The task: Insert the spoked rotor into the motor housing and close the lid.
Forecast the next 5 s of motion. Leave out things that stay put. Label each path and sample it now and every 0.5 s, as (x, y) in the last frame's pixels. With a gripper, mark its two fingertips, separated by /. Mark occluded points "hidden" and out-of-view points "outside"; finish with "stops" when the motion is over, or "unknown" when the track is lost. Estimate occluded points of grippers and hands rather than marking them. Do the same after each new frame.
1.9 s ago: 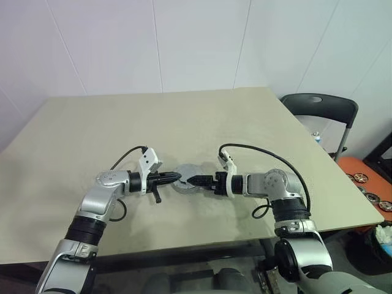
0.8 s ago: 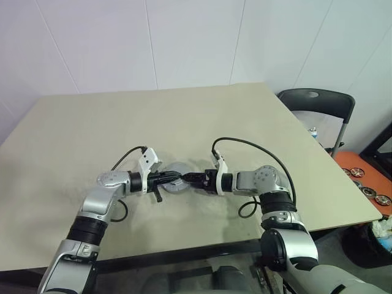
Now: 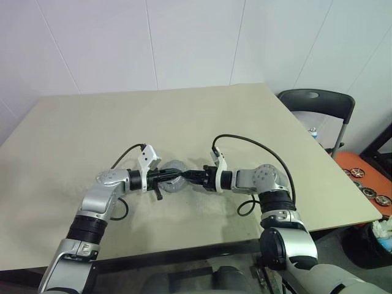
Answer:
round grey motor housing with lid: (173, 176) (171, 175) (172, 173) (160, 170) (163, 166) (164, 161) (164, 159) (163, 159) (163, 158) (166, 158) (168, 159)
left gripper: (183, 172)/(179, 176) (159, 152)/(156, 156) (155, 159)/(152, 162) (149, 161)/(146, 165) (136, 157)/(134, 161) (129, 160)/(127, 166) (145, 154)/(143, 165) (159, 149)/(156, 162) (165, 145)/(161, 158) stops
right gripper: (179, 174)/(182, 179) (179, 171)/(182, 176) (181, 170)/(183, 176) (171, 166)/(174, 174) (173, 162)/(175, 170) (173, 158)/(175, 166) (173, 155)/(175, 163) (172, 155)/(174, 163) (173, 154)/(176, 162) (176, 152)/(178, 161) (178, 151)/(179, 161)

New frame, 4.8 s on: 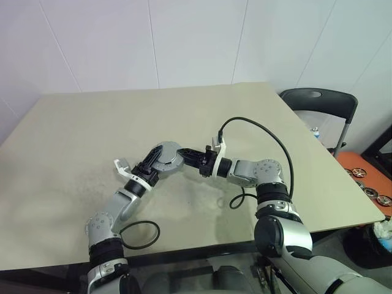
round grey motor housing with lid: (167, 157) (170, 161) (170, 164) (171, 164) (177, 168) (178, 168) (166, 164) (164, 162) (123, 160) (79, 163) (71, 167)
left gripper: (163, 145)/(160, 156) (166, 150)/(164, 162) (167, 154)/(165, 165) (168, 154)/(165, 165) (175, 158)/(172, 169) (176, 158)/(172, 169) (164, 155)/(162, 166) (163, 152)/(160, 163) (122, 151)/(121, 162) (77, 154)/(78, 165) (74, 159)/(73, 168)
right gripper: (177, 151)/(179, 160) (179, 152)/(180, 162) (178, 154)/(181, 164) (179, 154)/(181, 164) (177, 154)/(181, 165) (177, 154)/(180, 165) (184, 148)/(188, 156) (182, 149)/(187, 158) (177, 153)/(183, 161) (178, 154)/(184, 162) (180, 155)/(186, 163)

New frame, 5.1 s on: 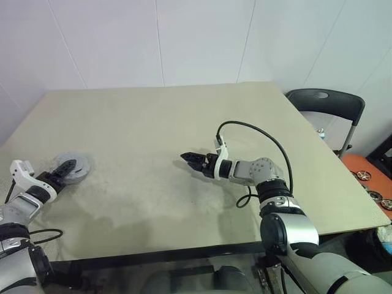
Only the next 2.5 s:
round grey motor housing with lid: (71, 168) (57, 179) (63, 175) stops
left gripper: (76, 160)/(74, 169) (50, 176)/(48, 182) (32, 148)/(29, 153) (127, 165)/(119, 151) (142, 159)/(134, 142) (144, 164)/(137, 146)
right gripper: (180, 156)/(187, 163) (181, 157)/(187, 164) (175, 160)/(181, 165) (182, 149)/(185, 148) (182, 164)/(183, 153) (182, 165)/(183, 151)

